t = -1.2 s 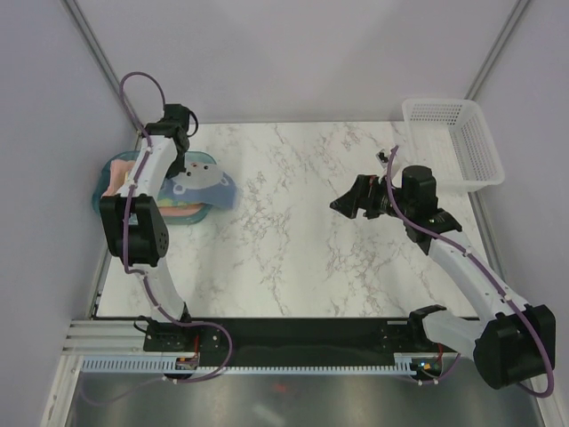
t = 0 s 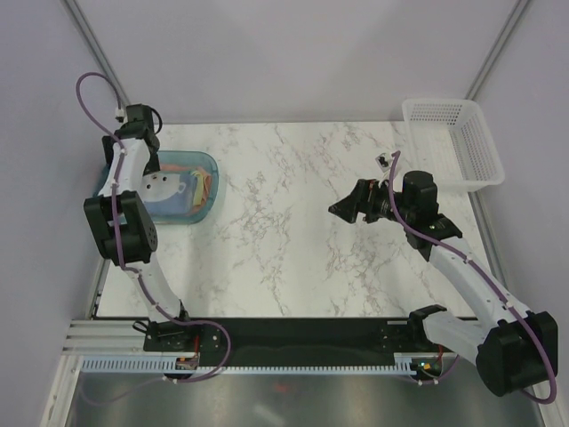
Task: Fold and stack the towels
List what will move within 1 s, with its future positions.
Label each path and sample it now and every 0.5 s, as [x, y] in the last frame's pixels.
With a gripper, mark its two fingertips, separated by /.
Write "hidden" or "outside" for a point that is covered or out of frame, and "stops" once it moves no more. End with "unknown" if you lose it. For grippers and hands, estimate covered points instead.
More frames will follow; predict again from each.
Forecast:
robot's left gripper: [113, 177]/[142, 174] [233, 162]/[262, 165] [244, 170]/[269, 182]
robot's right gripper: [330, 208]/[347, 205] [346, 185]/[370, 185] [369, 176]/[396, 179]

